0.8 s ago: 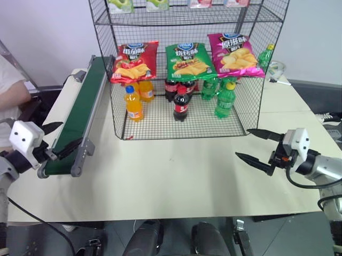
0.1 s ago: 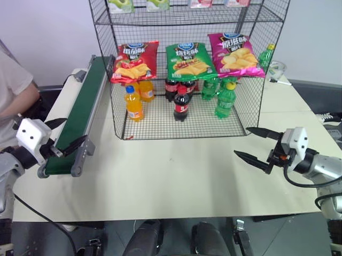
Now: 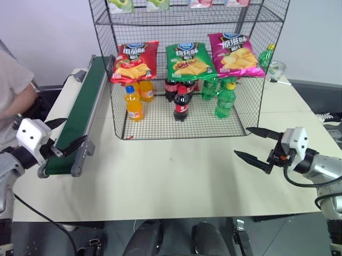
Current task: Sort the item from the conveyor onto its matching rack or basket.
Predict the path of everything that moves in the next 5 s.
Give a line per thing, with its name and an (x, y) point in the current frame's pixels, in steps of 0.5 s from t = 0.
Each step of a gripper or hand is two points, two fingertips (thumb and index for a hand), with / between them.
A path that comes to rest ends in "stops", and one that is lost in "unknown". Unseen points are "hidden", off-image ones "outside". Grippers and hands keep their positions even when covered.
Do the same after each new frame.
red chip bag: (135, 62) (135, 62) (135, 61) (60, 44) (87, 56) (96, 66) (92, 74) (88, 85) (83, 97) (79, 109) (71, 126)
left gripper: (67, 118)/(87, 135) (68, 119)/(88, 136) (65, 119)/(85, 135) (66, 121)/(87, 137) (66, 125)/(88, 142) (68, 129)/(88, 146) (65, 139)/(87, 154) (58, 150)/(80, 166) (44, 161)/(66, 177) (30, 171)/(51, 188) (31, 172)/(51, 186)
right gripper: (246, 129)/(234, 150) (243, 129)/(231, 150) (242, 129)/(230, 151) (239, 130)/(229, 152) (236, 130)/(226, 152) (234, 131)/(225, 153) (216, 137)/(210, 161) (201, 138)/(198, 164) (194, 141)/(192, 168) (186, 144)/(187, 172) (185, 143)/(185, 171)
human hand: outside outside (134, 63)/(137, 81) (29, 11)/(36, 27) (79, 50)/(82, 59) (55, 75)/(58, 87) outside outside outside outside outside

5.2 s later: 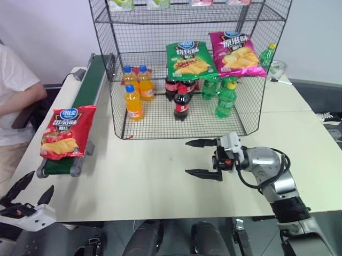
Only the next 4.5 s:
red chip bag: (67, 133) (60, 154) (55, 166) (51, 157) (90, 107) (131, 67) (132, 61) (135, 60) stops
left gripper: (35, 171)/(53, 185) (37, 169)/(55, 183) (44, 163)/(57, 180) (47, 157)/(50, 166) (87, 107)/(87, 114) (127, 64)/(128, 70) (127, 61)/(129, 66) (131, 59)/(136, 64) (120, 48)/(139, 67) (103, 91)/(125, 104)
right gripper: (185, 143)/(185, 171) (185, 143)/(185, 170) (186, 142)/(185, 170) (193, 139)/(190, 166) (213, 110)/(197, 131) (216, 102)/(196, 122) (215, 103)/(195, 123) (214, 103)/(194, 123) (215, 106)/(196, 125) (222, 108)/(203, 127)

